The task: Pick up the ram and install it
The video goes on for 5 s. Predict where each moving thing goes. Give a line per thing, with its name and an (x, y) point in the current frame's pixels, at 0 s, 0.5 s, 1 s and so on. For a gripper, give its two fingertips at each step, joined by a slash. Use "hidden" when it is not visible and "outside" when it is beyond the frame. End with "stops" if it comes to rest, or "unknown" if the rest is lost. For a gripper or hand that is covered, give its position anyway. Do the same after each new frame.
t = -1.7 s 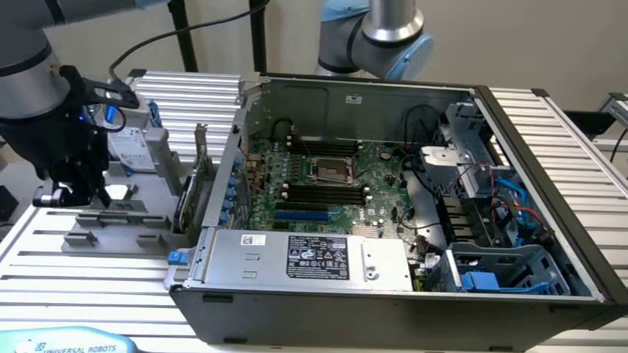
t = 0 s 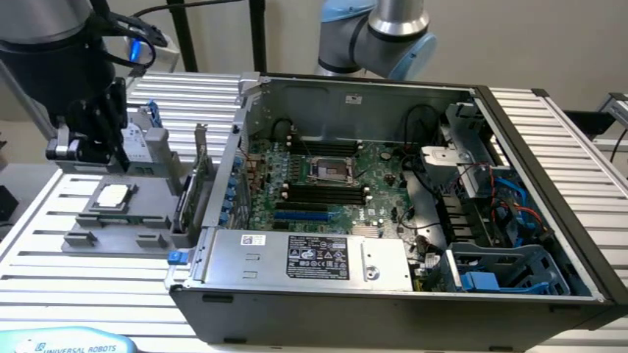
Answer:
green RAM stick: (111, 168) (120, 156) (137, 149) (155, 141) (175, 140) (196, 139) (216, 138) (235, 139) (255, 140) (274, 142) (289, 142)
gripper: (120, 166)/(119, 168) (130, 155)/(129, 157) (146, 146)/(146, 148) (165, 140)/(164, 142) (185, 138)/(184, 140) (205, 136)/(204, 139) (224, 136)/(224, 138) (244, 137)/(243, 139) (263, 139)/(263, 141) (281, 141)/(281, 143) (298, 141)/(298, 143)

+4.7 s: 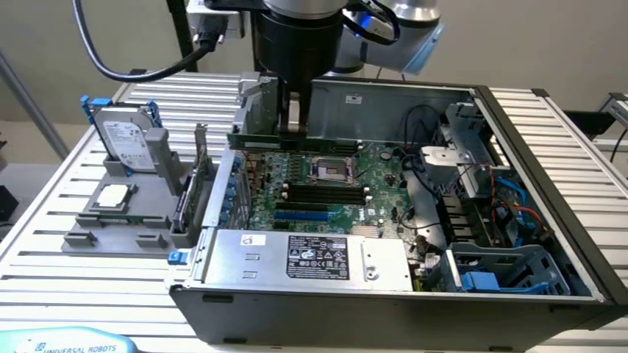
green RAM stick: (282, 143) (293, 141) (303, 138) (313, 136) (327, 135) (334, 135) (337, 135) (337, 135) (337, 136) (336, 137) (334, 142)
gripper: (289, 142)/(289, 144) (302, 140)/(302, 142) (308, 136)/(309, 138) (318, 134)/(318, 136) (332, 133)/(332, 135) (342, 133)/(342, 135) (342, 133)/(342, 135) (342, 133)/(342, 135) (342, 133)/(342, 135) (342, 135)/(342, 137) (339, 140)/(339, 142)

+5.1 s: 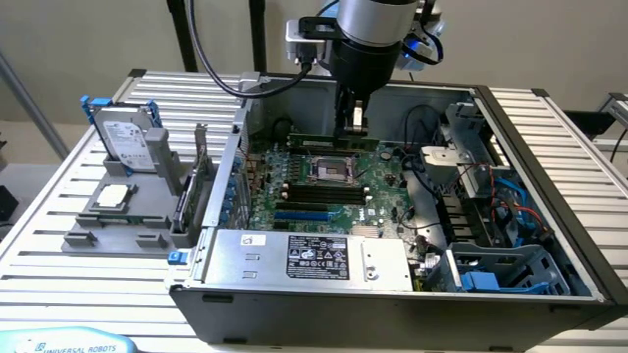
green RAM stick: (334, 143) (333, 148) (333, 151) (333, 154) (333, 156) (333, 159) (332, 164) (332, 168) (332, 173) (330, 177) (329, 181)
gripper: (339, 141)/(339, 143) (339, 147)/(339, 149) (338, 151)/(338, 153) (337, 153)/(337, 154) (336, 154)/(337, 156) (337, 158)/(337, 159) (337, 162)/(337, 164) (336, 167)/(336, 168) (336, 171)/(336, 172) (335, 175)/(335, 176) (335, 179)/(335, 181)

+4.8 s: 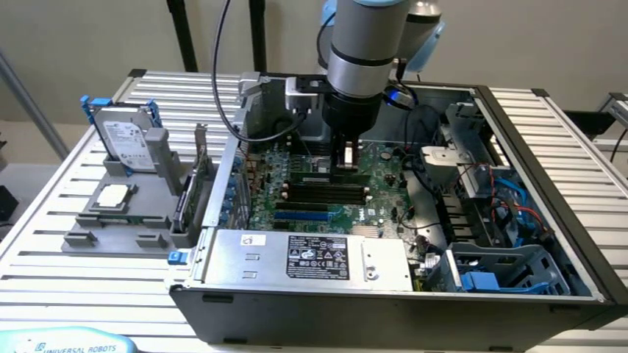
gripper: (335, 177)/(335, 179) (334, 181)/(334, 183) (334, 185)/(334, 186) (334, 186)/(334, 187) stops

